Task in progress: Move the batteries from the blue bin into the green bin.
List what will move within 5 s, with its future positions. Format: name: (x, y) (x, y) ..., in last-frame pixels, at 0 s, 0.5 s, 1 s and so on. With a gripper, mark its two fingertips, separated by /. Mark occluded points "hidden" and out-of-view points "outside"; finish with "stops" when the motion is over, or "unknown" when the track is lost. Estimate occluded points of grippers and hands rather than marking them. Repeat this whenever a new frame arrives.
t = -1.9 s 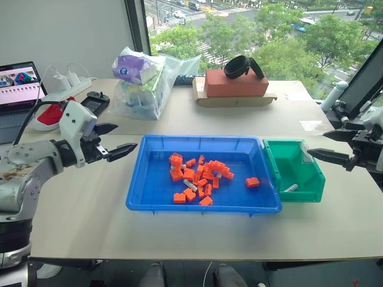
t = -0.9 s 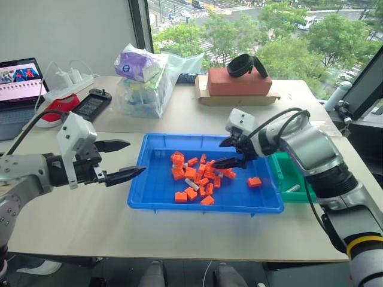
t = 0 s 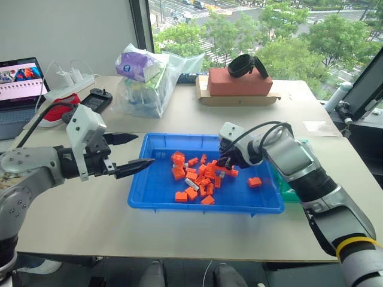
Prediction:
white battery: (223, 173) (224, 170) (223, 170) (223, 170) (227, 165) (235, 152) (244, 139) (289, 155) (285, 169) (286, 172) hidden
long orange brick cluster: (224, 168) (241, 155) (238, 155) (239, 156) (239, 156) (241, 157) (242, 158) (239, 157) (237, 156) (239, 157) (241, 157)
left gripper: (139, 136)/(155, 160) (142, 136)/(158, 158) (142, 137)/(159, 159) (141, 138)/(158, 160) (141, 137)/(157, 159) (143, 134)/(160, 156) (146, 132)/(163, 154) (164, 128)/(178, 152) (157, 134)/(171, 158) (137, 144)/(151, 168) (129, 148)/(145, 172)
right gripper: (219, 158)/(216, 165) (238, 145)/(235, 151) (231, 148)/(227, 165) (227, 154)/(221, 175) (229, 155)/(223, 173) (236, 144)/(230, 160) (244, 133)/(237, 146) (291, 149)/(282, 159) (295, 138)/(284, 157) (227, 153)/(220, 175) (196, 170)/(187, 190)

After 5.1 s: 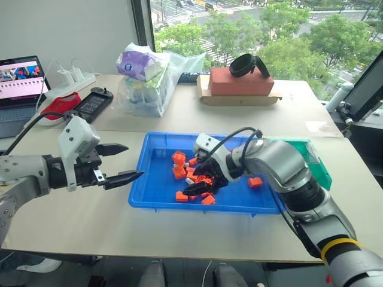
white battery: (192, 184) (191, 184) (198, 181) (236, 170) (273, 158) (296, 157) hidden hidden hidden (297, 177) (295, 176)
left gripper: (129, 148)/(144, 172) (131, 148)/(147, 172) (134, 149)/(149, 173) (144, 148)/(157, 174) (154, 148)/(166, 174) (153, 145)/(165, 171) (127, 146)/(143, 169) (109, 145)/(129, 167) (112, 141)/(132, 163) (109, 142)/(130, 164) (108, 138)/(129, 159)
right gripper: (193, 173)/(183, 192) (192, 178)/(187, 188) (198, 178)/(193, 184) (235, 166)/(230, 172) (272, 155)/(267, 160) (286, 153)/(281, 160) (234, 152)/(231, 169) (189, 157)/(187, 180) (182, 157)/(178, 170) (176, 154)/(171, 166) (182, 154)/(176, 162)

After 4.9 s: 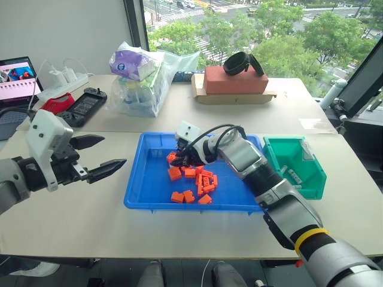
white battery: hidden hidden (177, 166) (177, 166) (177, 166) (177, 166) (211, 137) (245, 107) (290, 127) (296, 150) hidden
chunky orange brick cluster: (174, 165) (201, 160) (227, 155) (225, 161) (226, 162) stops
left gripper: (105, 138)/(127, 160) (116, 136)/(136, 157) (128, 133)/(145, 155) (129, 135)/(146, 156) (104, 142)/(124, 164) (96, 145)/(119, 167) (116, 138)/(136, 160) (137, 132)/(153, 153) (147, 130)/(162, 151) (144, 131)/(159, 151) (139, 123)/(156, 144)
right gripper: (176, 155)/(170, 164) (204, 149)/(199, 157) (233, 142)/(228, 150) (240, 135)/(230, 154) (184, 148)/(181, 172) (176, 157)/(169, 173) (212, 131)/(205, 143) (247, 105)/(241, 112) (291, 124)/(286, 130) (297, 146)/(291, 152) (305, 114)/(287, 127)

